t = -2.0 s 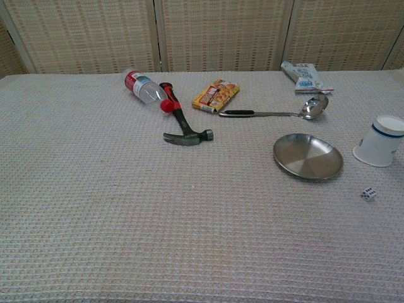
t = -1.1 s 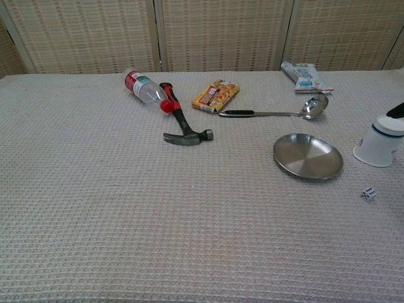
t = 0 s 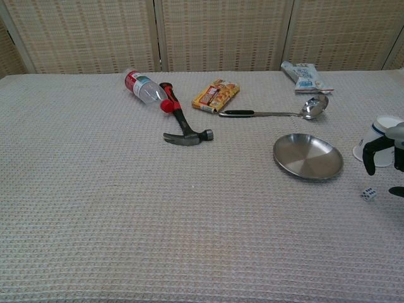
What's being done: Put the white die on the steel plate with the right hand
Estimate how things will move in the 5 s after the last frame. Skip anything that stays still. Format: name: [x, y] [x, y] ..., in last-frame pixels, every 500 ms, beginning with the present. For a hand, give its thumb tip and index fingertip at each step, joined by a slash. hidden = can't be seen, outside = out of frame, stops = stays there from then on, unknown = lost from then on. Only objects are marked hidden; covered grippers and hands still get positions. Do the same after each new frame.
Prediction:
white die: [369, 194] [369, 194] [368, 194] [369, 194] [373, 197] [375, 198] [371, 197] [370, 197] [360, 174] [343, 146] [323, 163]
right robot hand: [389, 191]/[371, 174] [393, 200]/[371, 181] [388, 204]/[370, 188] [384, 204]/[367, 188] [382, 203]/[373, 191] [383, 204]/[374, 192] [380, 206]/[369, 192] [373, 204]/[368, 192] [362, 181]/[358, 168] [344, 151]/[342, 140] [327, 149]/[322, 129]

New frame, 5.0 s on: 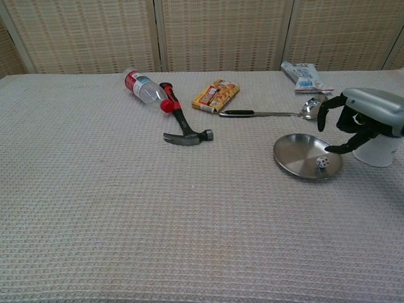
white paper cup with blue stripe: [380, 142] [380, 142] [380, 142] [381, 142] [378, 138] [351, 132] [321, 137] [312, 143] [319, 139] [335, 137] [336, 146]
right robot hand: [325, 149]/[321, 131] [358, 146]/[334, 98] [377, 148]/[354, 106] [385, 143]/[368, 117] [381, 134]/[370, 118] [355, 128]/[345, 111] [324, 132]/[314, 116] [313, 138]/[304, 122] [319, 136]/[309, 120] [332, 134]/[322, 117] [331, 143]/[321, 127]

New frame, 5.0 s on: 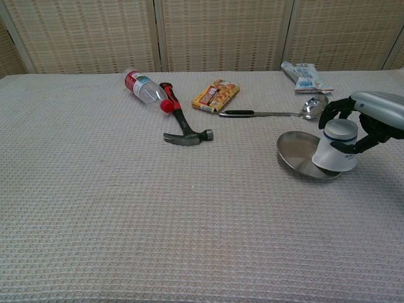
white paper cup with blue stripe: [336, 146] [320, 145] [321, 146] [319, 141] [308, 146] [315, 141] [316, 142] [318, 144] [306, 145] [365, 130] [397, 148]
round steel plate: [310, 155] [307, 157] [307, 157] [307, 157] [309, 158] [309, 158] [315, 157] [318, 157] [309, 164] stops
right robot hand: [331, 143]/[321, 128] [309, 143]/[300, 128] [316, 145]/[308, 131] [315, 138]/[309, 124] [300, 141]/[295, 131] [305, 138]/[301, 128] [305, 138]/[301, 131] [306, 139]/[302, 135] [296, 137]/[291, 134] [348, 129]/[344, 121] [387, 149]/[384, 135]

